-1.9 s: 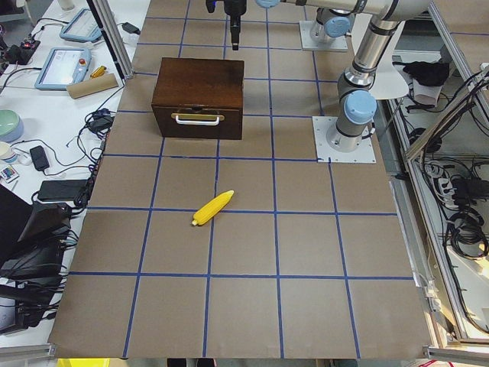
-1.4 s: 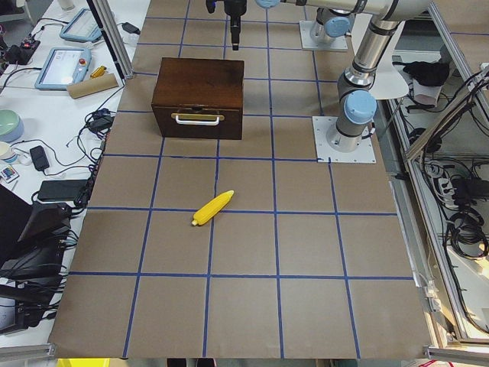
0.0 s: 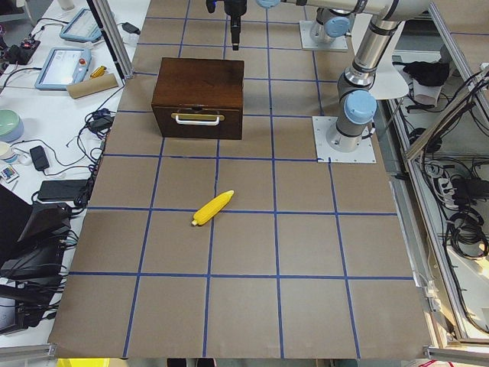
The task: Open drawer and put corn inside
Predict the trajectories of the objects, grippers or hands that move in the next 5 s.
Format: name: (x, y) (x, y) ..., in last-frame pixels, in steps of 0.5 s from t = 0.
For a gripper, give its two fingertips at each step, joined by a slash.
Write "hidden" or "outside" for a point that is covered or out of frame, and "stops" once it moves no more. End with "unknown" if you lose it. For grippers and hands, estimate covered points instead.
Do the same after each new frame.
robot's left gripper: (236, 51)/(236, 36) (236, 51)/(236, 36) (233, 54)/(233, 39) (226, 78)/(224, 61) (222, 116)/(221, 97) (217, 139)/(216, 119) (209, 157)/(209, 137) (200, 152)/(203, 131) (197, 141)/(199, 120) (197, 140)/(199, 119) (198, 144)/(199, 123)

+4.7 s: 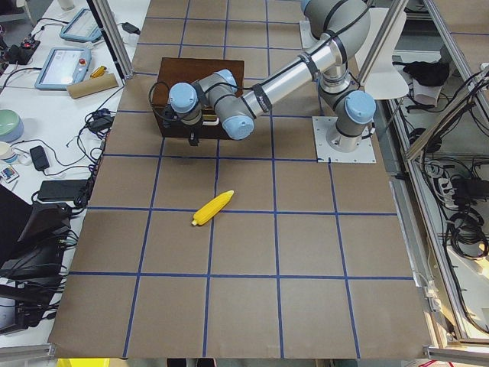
wooden drawer with white handle: (197, 112) (197, 112) (197, 113) (197, 114) (197, 117) (197, 120) (197, 123) (196, 128) (196, 131) stops
robot's left gripper: (197, 141)/(199, 120) (197, 144)/(199, 124) (197, 146)/(198, 126) (197, 150)/(199, 129) (198, 155)/(199, 134) (199, 158)/(200, 137) (200, 165)/(200, 143) (201, 167)/(201, 146) (202, 175)/(203, 153) stops

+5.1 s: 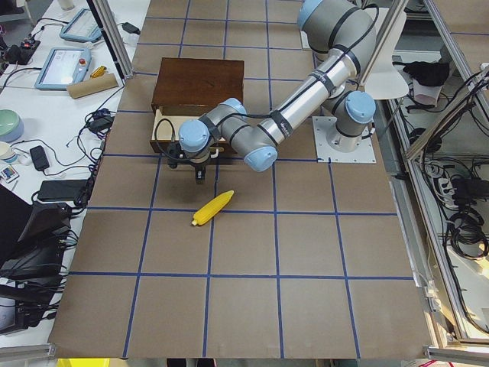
yellow corn cob: (213, 208) (213, 208) (213, 208) (213, 208) (213, 209) (212, 210) (212, 210) (212, 211) (212, 211) (209, 199) (207, 187)
robot's left gripper: (202, 178)/(202, 156) (204, 195)/(204, 172) (206, 213)/(206, 191) (208, 217)/(208, 195) (211, 221)/(211, 200) (212, 223)/(211, 202) (211, 223)/(211, 202) (211, 223)/(211, 203) (210, 218)/(210, 209) (210, 218)/(210, 208) (206, 208)/(206, 206)

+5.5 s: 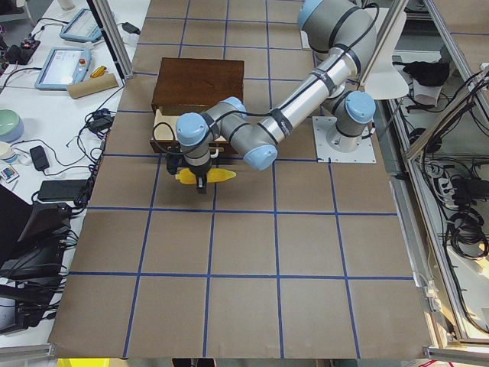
yellow corn cob: (205, 176) (201, 143) (199, 123) (199, 121) (200, 126) (203, 136) stops
robot's left gripper: (204, 182)/(204, 181) (201, 148)/(201, 147) (199, 131)/(199, 130) (199, 129)/(199, 128) (199, 132)/(200, 126) (198, 137)/(200, 117) (198, 126)/(199, 106) (204, 87)/(203, 69) (213, 62)/(212, 45) (219, 58)/(219, 42) (224, 61)/(223, 45)

